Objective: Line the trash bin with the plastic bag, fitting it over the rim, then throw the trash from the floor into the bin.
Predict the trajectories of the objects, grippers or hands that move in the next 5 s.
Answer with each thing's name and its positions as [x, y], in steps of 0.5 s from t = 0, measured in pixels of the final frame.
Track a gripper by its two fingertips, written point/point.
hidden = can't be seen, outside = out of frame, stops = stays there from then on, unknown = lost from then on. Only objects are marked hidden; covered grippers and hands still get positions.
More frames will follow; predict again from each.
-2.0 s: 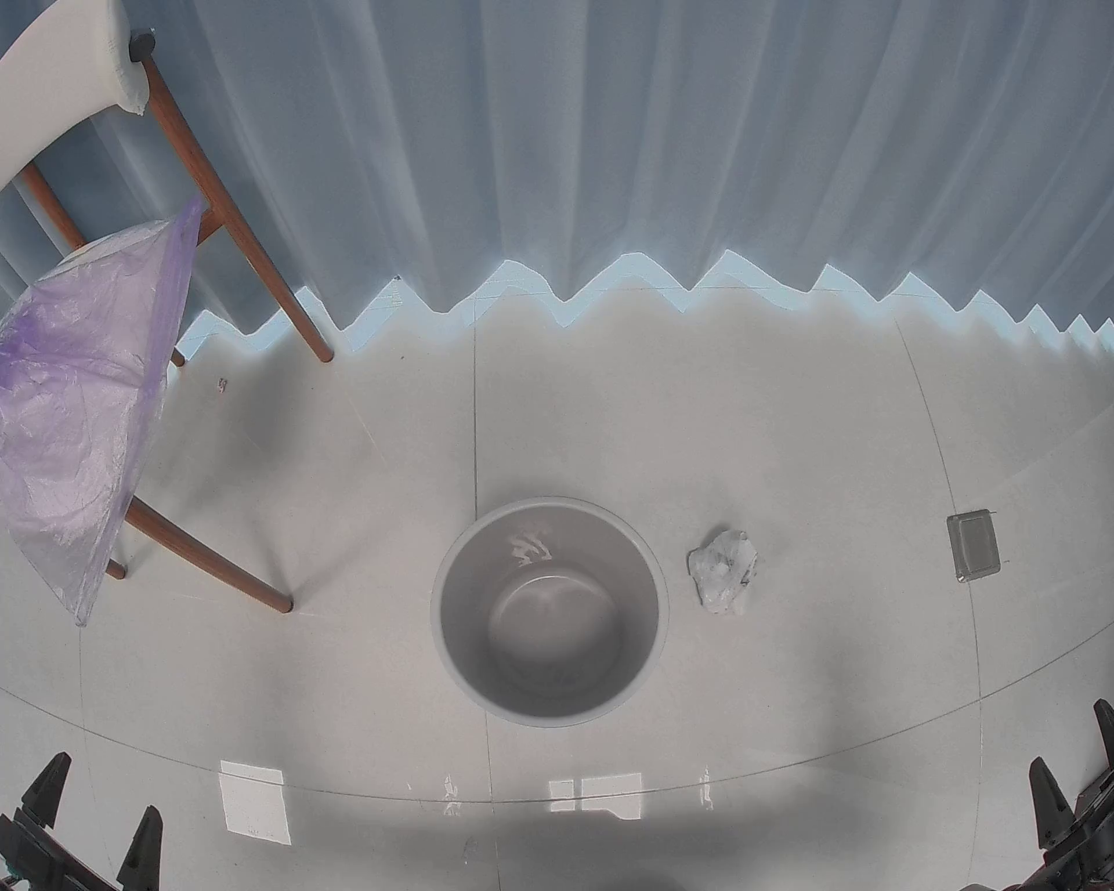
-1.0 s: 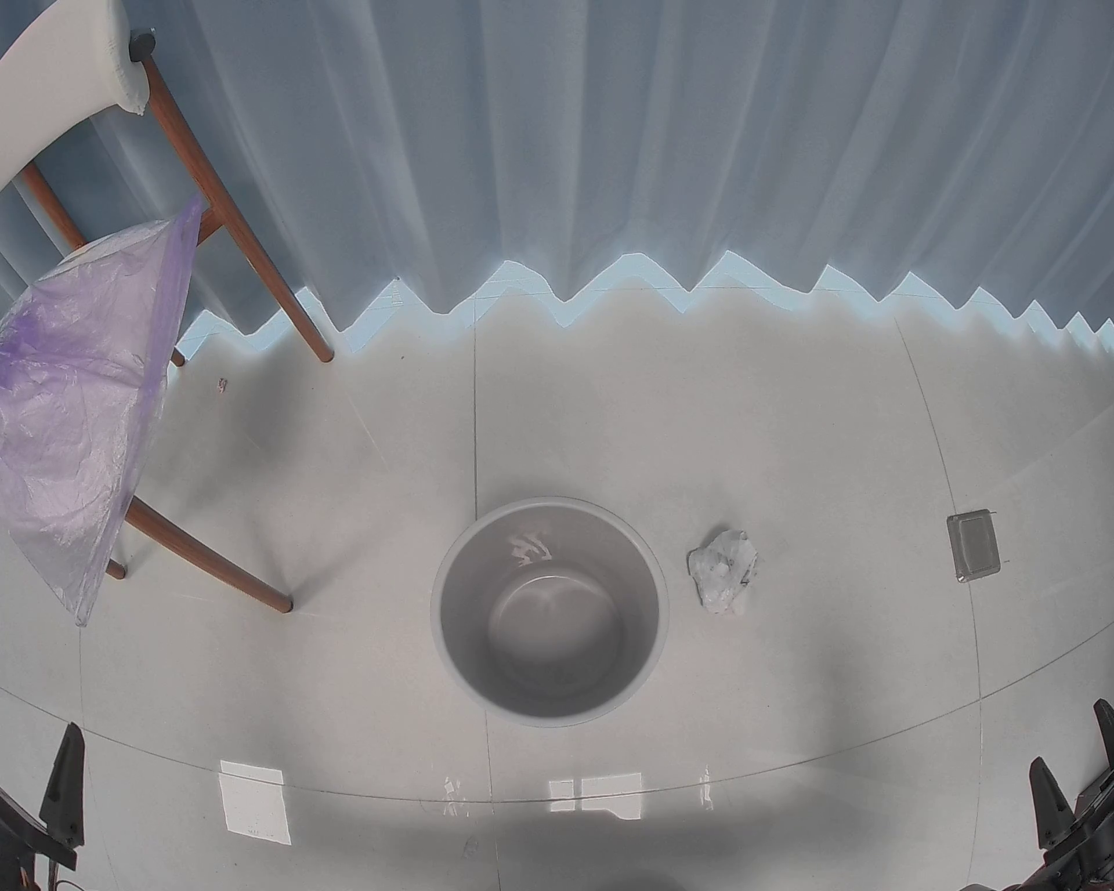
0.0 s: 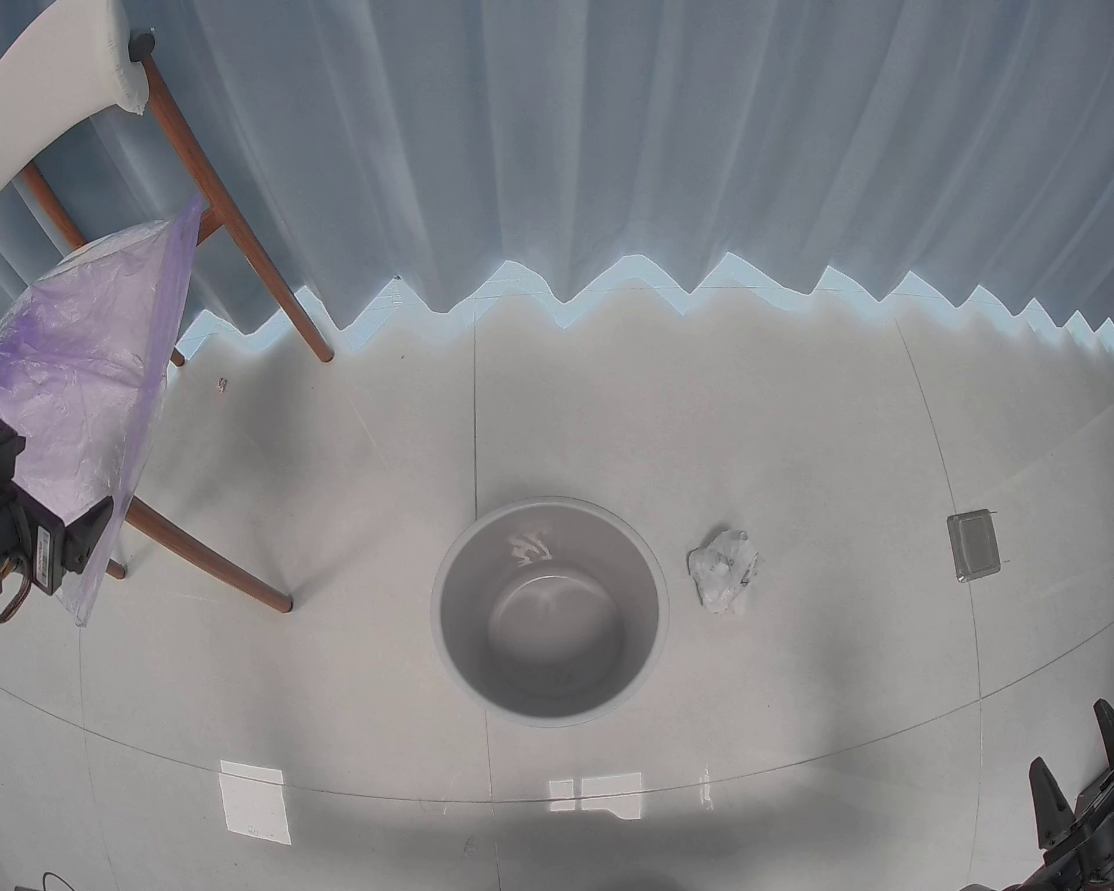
purple plastic bag: [87, 393] [87, 393] [87, 393] [88, 394] [83, 393] [93, 402] [152, 427] [238, 453] [326, 498] [425, 519] [450, 557]
robot's left gripper: [27, 445]/[108, 503] [82, 398]/[157, 454] [112, 378]/[183, 431] [137, 378]/[178, 409] [130, 386]/[134, 388] [112, 408]/[117, 408] [194, 420]/[198, 420] [285, 474]/[286, 476] [389, 509]/[390, 513] [426, 515]/[427, 518] [432, 523]/[433, 526]

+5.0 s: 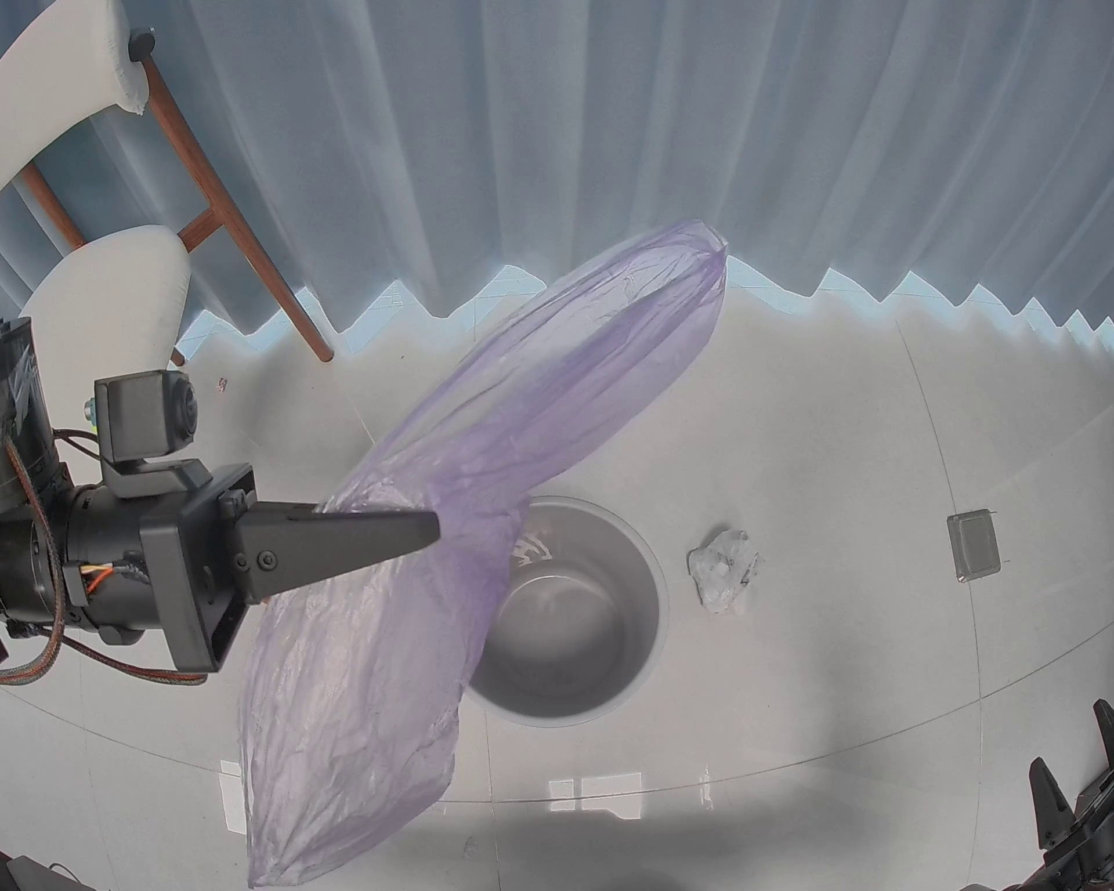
purple plastic bag: [449, 557] [456, 557] [454, 574] [458, 569] [475, 590] [500, 629] [499, 606] [533, 593] [515, 575] [491, 577] [474, 593]
robot's left gripper: [431, 523]/[432, 527] [462, 569]/[463, 573] [470, 566]/[471, 570] [478, 543]/[479, 548] [491, 564]/[492, 569] [476, 615]/[479, 619] [469, 479]/[472, 480] [514, 467]/[518, 468] [477, 484]/[481, 486] [464, 473]/[467, 474] [473, 516]/[478, 518]

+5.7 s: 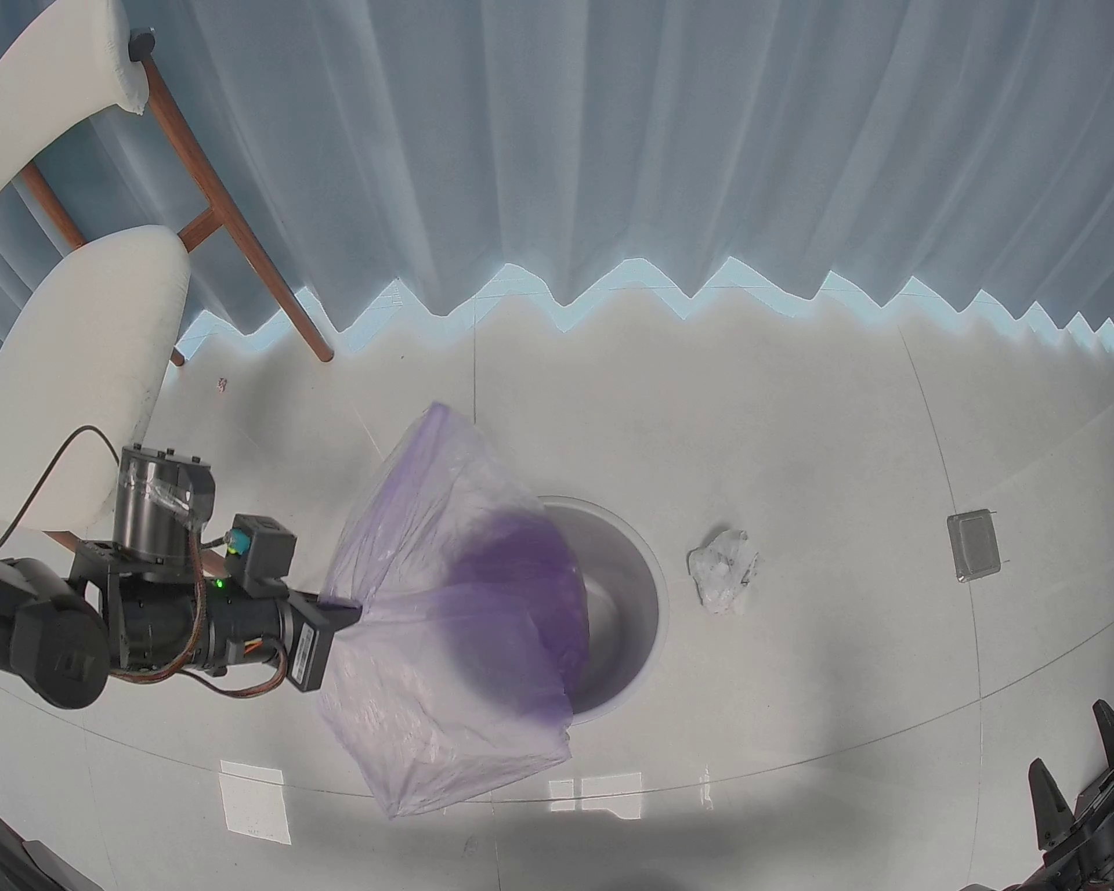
purple plastic bag: [451, 616] [474, 625] [498, 633] [494, 664] [470, 685] [480, 649] [488, 628] [493, 622] [506, 632] [525, 642] [530, 652]
robot's left gripper: [356, 611]/[360, 614] [437, 592]/[441, 596] [497, 528]/[501, 532] [481, 733]/[484, 738] [450, 725]/[453, 731] [452, 647]/[456, 653] [480, 619]/[480, 625] [504, 596]/[502, 602] [544, 723]/[541, 728] [626, 773]/[623, 778] [585, 774]/[582, 779]
robot's right gripper: [1033, 768]/[1091, 711] [1033, 768]/[1091, 711] [1032, 768]/[1091, 711] [1032, 768]/[1091, 711] [1033, 768]/[1091, 711] [1032, 768]/[1091, 711] [1033, 768]/[1091, 711] [1032, 769]/[1091, 711] [1032, 770]/[1090, 712] [1027, 775]/[1087, 714] [1063, 748]/[1111, 689]

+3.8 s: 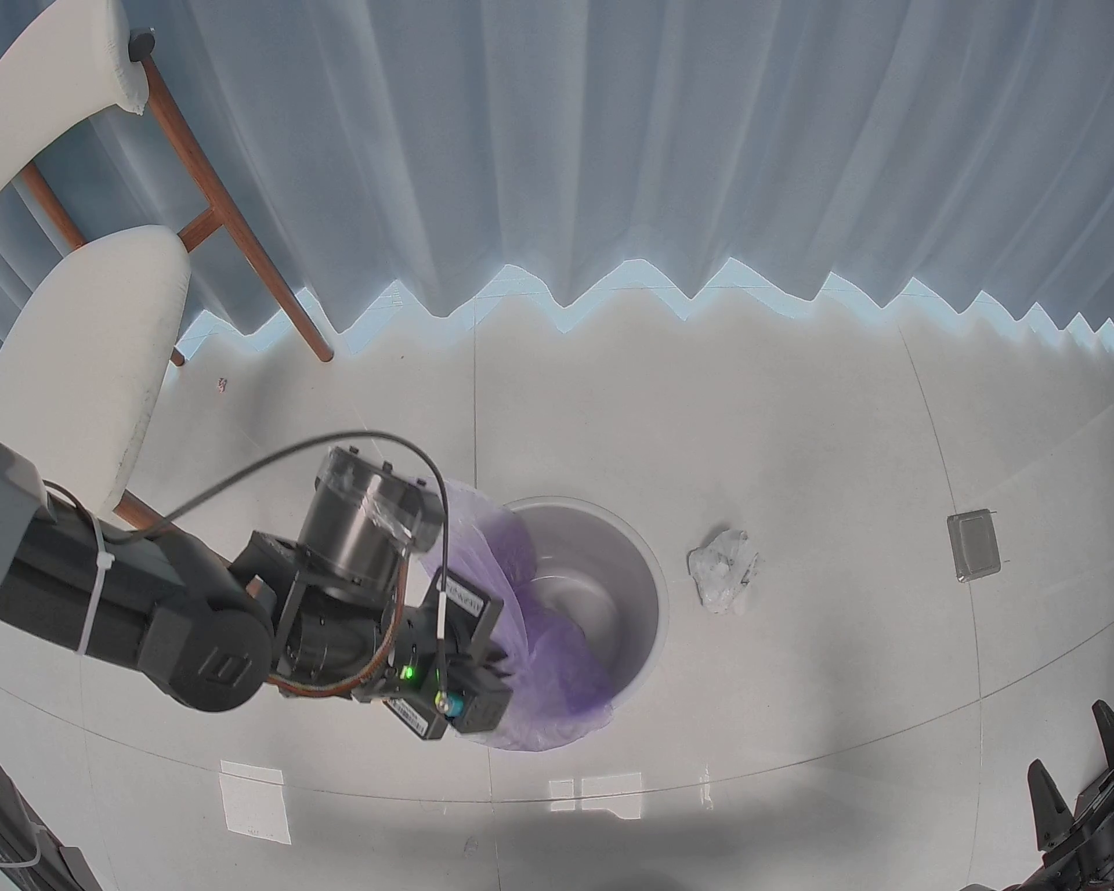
purple plastic bag: [498, 628] [517, 638] [536, 647] [520, 658] [515, 663] [517, 667] [529, 672] [540, 679] [537, 676] [528, 672] [533, 687]
robot's left gripper: [517, 661]/[514, 666] [592, 748]/[589, 753] [598, 767]/[596, 773] [577, 779]/[574, 785] [570, 792]/[567, 798] [577, 799]/[575, 805] [600, 792]/[597, 797] [634, 791]/[631, 796] [633, 797]/[630, 802] stops
robot's right gripper: [1032, 769]/[1091, 712] [1029, 774]/[1088, 713] [1027, 776]/[1087, 713] [1074, 724]/[1098, 666] [918, 697]/[945, 667] [751, 685]/[807, 647] [638, 658]/[718, 620] [573, 694]/[658, 648] [522, 696]/[612, 651] [500, 660]/[592, 624] [576, 640]/[662, 611]

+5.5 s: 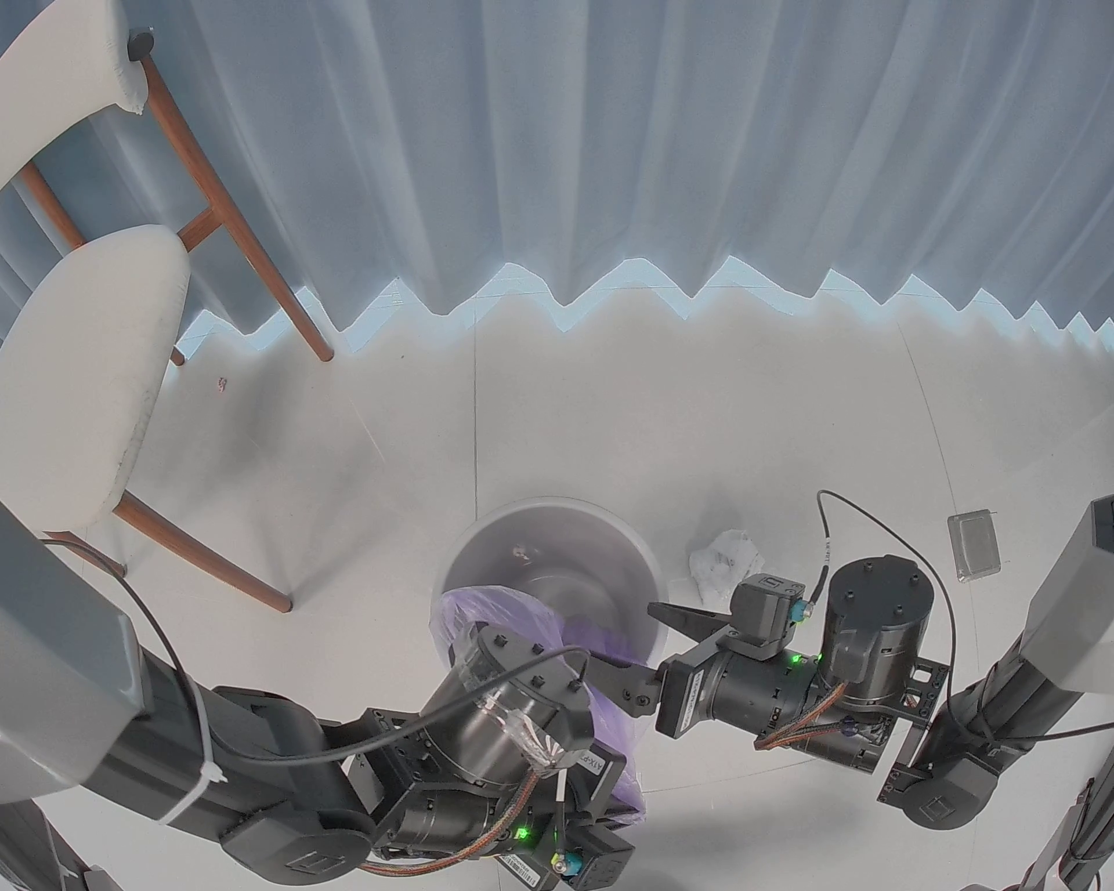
purple plastic bag: [538, 698] [545, 698] [548, 708] [561, 708] [591, 673] [625, 630] [618, 655] [622, 653] [625, 655] stops
robot's left gripper: [637, 807]/[634, 812] [640, 812]/[637, 816] [651, 819]/[648, 824] [648, 820]/[645, 825] [615, 830]/[613, 836] [616, 825]/[616, 831] [581, 844]/[583, 850] [508, 762]/[529, 805] [476, 705]/[543, 821] [467, 692]/[535, 805] [441, 708]/[506, 816]
robot's right gripper: [570, 657]/[650, 618] [520, 678]/[603, 635] [513, 702]/[593, 658] [564, 673]/[584, 662] [606, 645]/[610, 642] [693, 578]/[696, 577] [702, 583]/[705, 582] stops

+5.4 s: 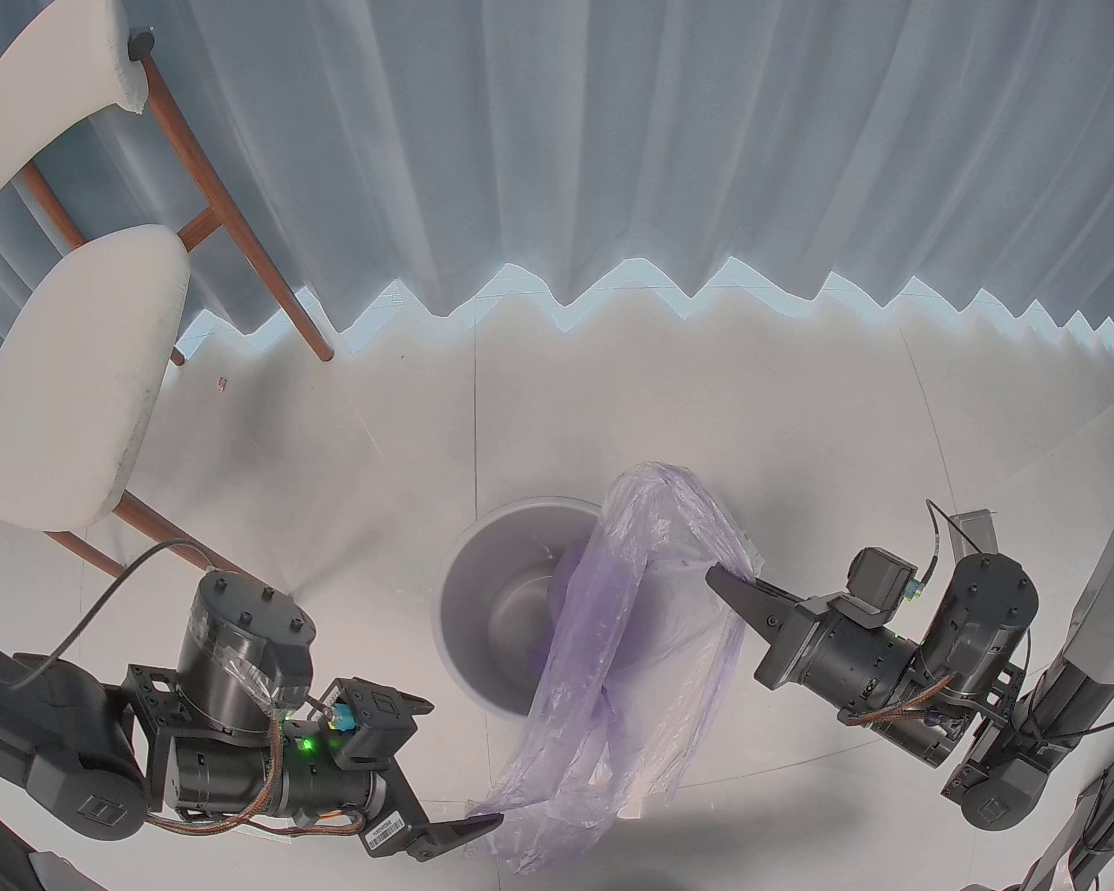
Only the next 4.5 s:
purple plastic bag: [627, 663] [632, 661] [630, 661] [618, 655] [595, 647] [575, 637] [559, 619] [543, 600] stops
robot's left gripper: [434, 712]/[498, 818] [470, 681]/[531, 789] [508, 728]/[547, 808] [494, 720]/[497, 725] [469, 677]/[473, 681] [447, 611]/[451, 613] [456, 565]/[460, 567] [426, 567]/[430, 569] [427, 558]/[431, 560] [426, 541]/[430, 541]
robot's right gripper: [710, 583]/[714, 583] [711, 584]/[715, 583] [711, 584]/[714, 583] [714, 583]/[717, 582] [720, 576]/[724, 576] [715, 584]/[718, 583] [709, 588]/[713, 587] [677, 542]/[681, 543] [684, 542]/[687, 542] [689, 576]/[692, 576]

